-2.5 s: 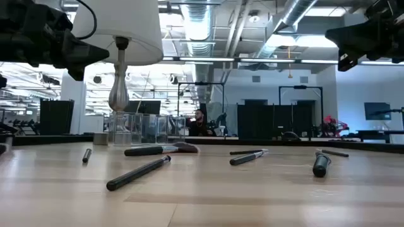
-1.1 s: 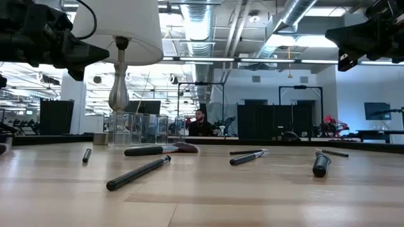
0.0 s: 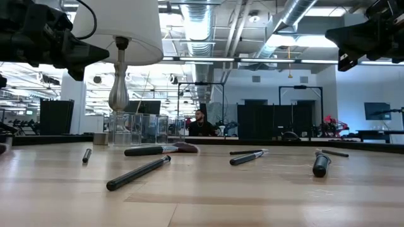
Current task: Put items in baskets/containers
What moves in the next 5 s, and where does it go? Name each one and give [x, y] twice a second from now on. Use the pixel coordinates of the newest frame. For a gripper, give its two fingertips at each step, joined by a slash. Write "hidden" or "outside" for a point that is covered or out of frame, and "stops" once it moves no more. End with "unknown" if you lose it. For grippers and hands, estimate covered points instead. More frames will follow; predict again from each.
thin black makeup brush: [333, 153] [333, 153] [333, 153] [333, 153] [333, 153] [333, 153] [333, 153] [333, 153] [323, 152] [312, 151] [306, 151]
robot's left gripper: [108, 55]/[108, 54] [108, 53]/[108, 53] [107, 51]/[107, 51] [104, 46]/[103, 44] [109, 56]/[105, 48] [115, 36]/[111, 27] [137, 56]/[135, 48] [141, 64]/[140, 57] stops
robot's right gripper: [325, 35]/[325, 35] [325, 35]/[325, 35] [325, 35]/[325, 35] [326, 24]/[326, 24] [312, 45]/[312, 45] [301, 101]/[303, 106] [307, 116]/[312, 118] [319, 143]/[327, 142] [316, 151]/[325, 151] [312, 142]/[321, 144] [306, 149]/[315, 151]

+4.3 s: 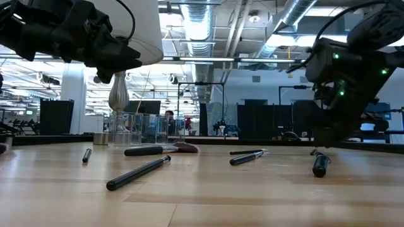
thin black makeup brush: [315, 151] [307, 151] [306, 151] [313, 151] [321, 151] [320, 151] [320, 152] [295, 121] [248, 70] [200, 39] [181, 33]
robot's left gripper: [141, 63]/[140, 56] [141, 63]/[140, 56] [141, 63]/[140, 56] [141, 63]/[140, 56] [141, 63]/[140, 56] [141, 64]/[140, 57] [141, 64]/[139, 57] [140, 62]/[138, 53] [152, 49]/[149, 37] [170, 33]/[166, 23] [165, 26]/[161, 15]
robot's right gripper: [314, 146]/[323, 147] [308, 150]/[317, 152] [298, 142]/[307, 145] [302, 153]/[308, 154] [294, 153]/[297, 153] [295, 154]/[303, 154] [300, 157]/[308, 156] [290, 145]/[291, 144] [228, 55]/[228, 55] [176, 36]/[176, 37] [167, 24]/[167, 25]

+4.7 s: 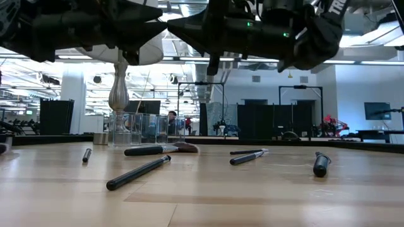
thin black makeup brush: [181, 32] [181, 33] [180, 33] [180, 29] [181, 27] [182, 28] [180, 65] [174, 77] [167, 68] [163, 107] [170, 119]
robot's left gripper: [168, 27]/[164, 16] [164, 29]/[160, 19] [163, 20]/[159, 10] [162, 17]/[160, 12] [161, 15]/[161, 14] [162, 16]/[162, 16] [166, 47]/[166, 47] [168, 70]/[169, 70] [161, 56]/[161, 56] [159, 88]/[159, 89] [160, 93]/[164, 94]
robot's right gripper: [167, 25]/[167, 26] [168, 12]/[168, 13] [166, 28]/[166, 29] [167, 22]/[167, 23] [167, 20]/[167, 23] [168, 25]/[171, 36] [187, 27]/[192, 37] [192, 25]/[197, 35] [193, 29]/[197, 38] [193, 28]/[197, 37] [193, 31]/[198, 41]

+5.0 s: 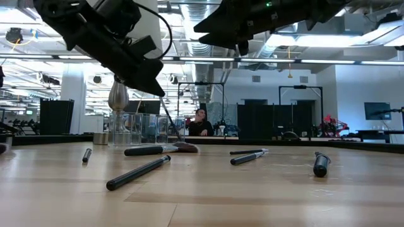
thin black makeup brush: [249, 152] [249, 152] [249, 152] [248, 151] [251, 152] [249, 152] [239, 151] [235, 151] stops
robot's left gripper: [160, 93]/[164, 94] [156, 41]/[157, 37] [159, 68]/[160, 65] [160, 73]/[161, 70] [161, 71]/[163, 67] [162, 72]/[164, 69] [163, 70]/[164, 66] [163, 70]/[165, 65] [163, 70]/[165, 66] [163, 70]/[165, 65] [188, 73]/[187, 65]
robot's right gripper: [193, 31]/[198, 41] [211, 4]/[212, 14] [230, 82]/[230, 87] [251, 142]/[245, 145] [246, 128]/[239, 127] [256, 163]/[248, 161] [245, 163]/[243, 162] [232, 155]/[230, 155] [242, 160]/[236, 159] [249, 167]/[245, 166] [245, 165]/[245, 165]

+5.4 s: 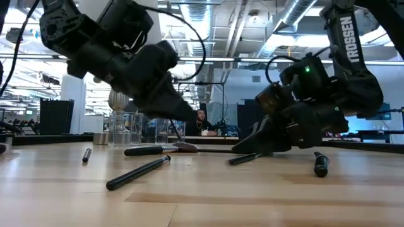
thin black makeup brush: [232, 151] [219, 126] [207, 112] [207, 112] [195, 94] [152, 32] [135, 17] [132, 16] [132, 16] [133, 18] [136, 20]
robot's left gripper: [196, 118]/[197, 115] [196, 120]/[195, 113] [196, 119]/[196, 115] [196, 118]/[196, 117] [197, 109]/[197, 109] [152, 30]/[152, 29] [140, 17]/[139, 17] [139, 18]/[138, 17] [139, 17]/[138, 16] [141, 20]/[140, 19] [142, 21]/[140, 19]
robot's right gripper: [234, 154]/[234, 154] [213, 128]/[213, 128] [203, 111]/[202, 111] [202, 112]/[202, 112] [196, 91]/[196, 93] outside [157, 2]/[159, 8] outside outside outside outside

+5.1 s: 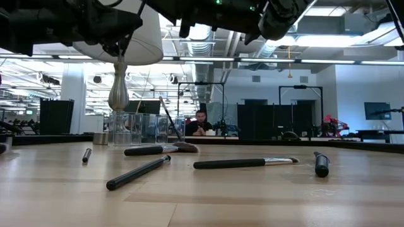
thin black makeup brush: [136, 20] [149, 43] [162, 71] [155, 108] [155, 115] stops
thick black makeup brush: [321, 165] [321, 165] [321, 165] [321, 165] [321, 165] [321, 165] [321, 165] [321, 165] [325, 164] [320, 156] [304, 144]
robot's left gripper: [143, 23]/[141, 20] [145, 37]/[145, 31] [143, 27]/[142, 22] [143, 37]/[142, 31] [143, 41]/[142, 36] [143, 44]/[141, 39] [143, 43]/[142, 38] [145, 48]/[145, 44] [145, 47]/[145, 43] [145, 48]/[145, 43] [140, 38]/[137, 28]
robot's right gripper: outside [158, 24]/[159, 25] [157, 61]/[157, 61] [149, 87]/[151, 87] [145, 77]/[150, 77] [185, 20]/[182, 23] outside/[271, 6] [305, 86]/[290, 93] [345, 159]/[306, 159] [315, 190]/[306, 188] [231, 97]/[228, 99]

